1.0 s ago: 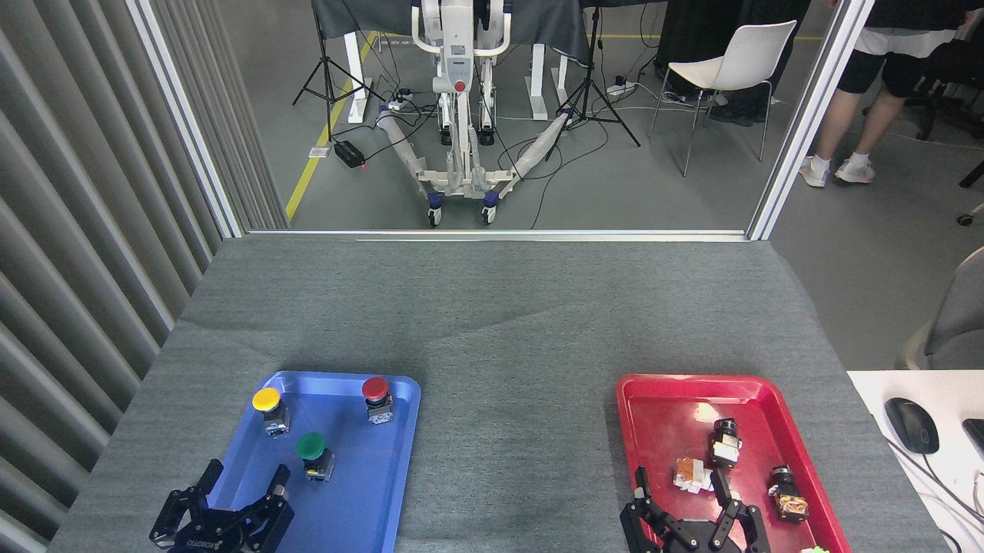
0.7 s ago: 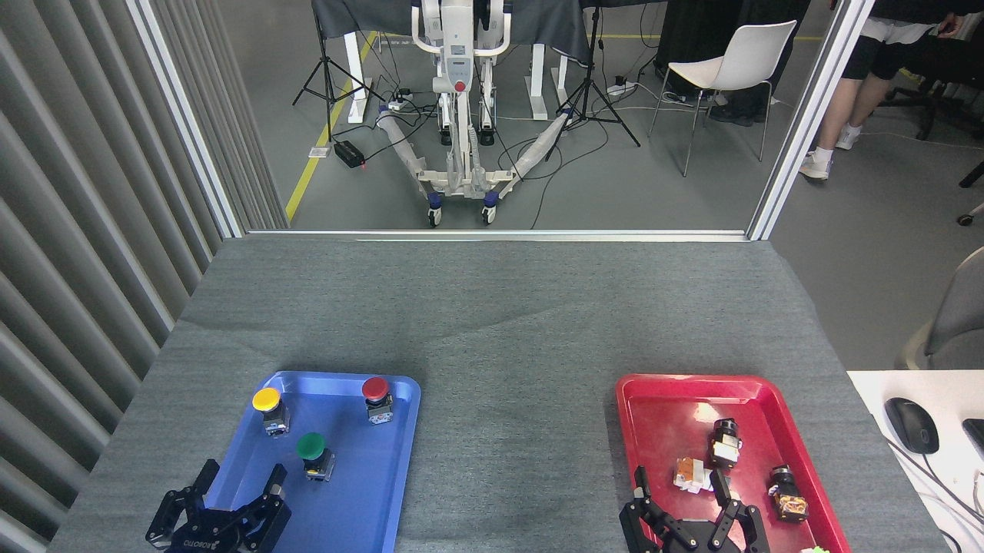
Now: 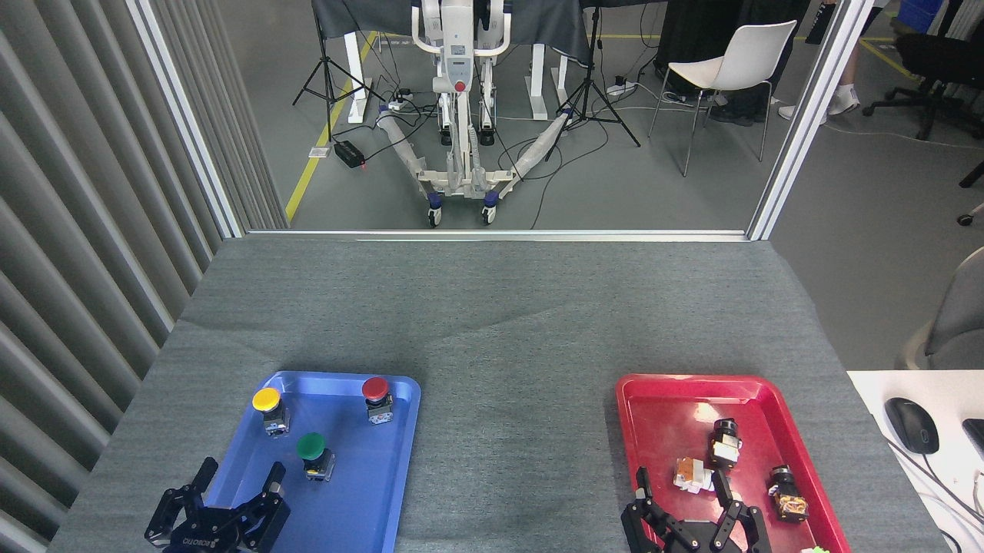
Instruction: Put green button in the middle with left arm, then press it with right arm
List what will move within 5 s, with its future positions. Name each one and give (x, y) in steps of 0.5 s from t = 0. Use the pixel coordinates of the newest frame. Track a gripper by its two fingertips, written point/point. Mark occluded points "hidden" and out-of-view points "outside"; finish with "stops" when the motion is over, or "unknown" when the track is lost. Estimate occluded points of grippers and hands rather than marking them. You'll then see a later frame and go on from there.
green push button: (315, 456) (315, 456) (315, 456) (315, 456) (315, 456) (315, 456) (315, 456) (315, 456) (327, 451) (428, 425) (501, 439)
robot's left gripper: (220, 454)/(281, 460) (220, 450)/(281, 456) (220, 448)/(282, 454) (222, 450)/(283, 456) (243, 459)/(304, 467) (272, 460)/(330, 467) (293, 451)/(340, 456) (297, 447)/(339, 451) (325, 445)/(332, 446) (449, 414)/(450, 415) (526, 428)/(527, 429)

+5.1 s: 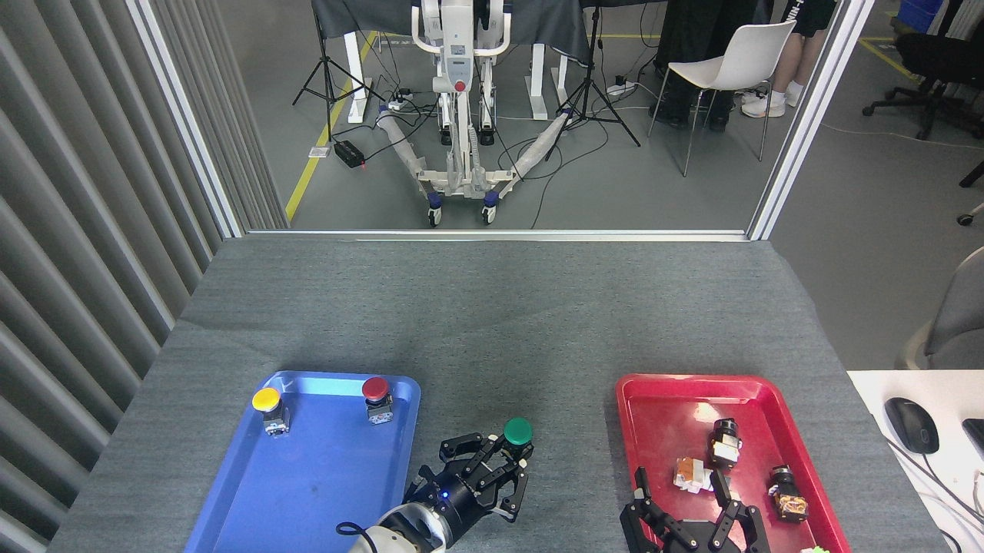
robot's left gripper: (527, 436)/(529, 438) (514, 442)/(539, 462) (504, 435)/(549, 474) (384, 410)/(447, 428) (229, 441)/(297, 443) (219, 448)/(287, 448) stops
robot's right gripper: (708, 470)/(639, 470) (708, 470)/(638, 470) (707, 470)/(638, 470) (651, 439)/(633, 440) (563, 428)/(563, 428) (525, 421)/(525, 421) (506, 442)/(506, 442) (509, 447)/(509, 447) (518, 418)/(513, 419) (620, 440)/(556, 448) (645, 447)/(580, 454)

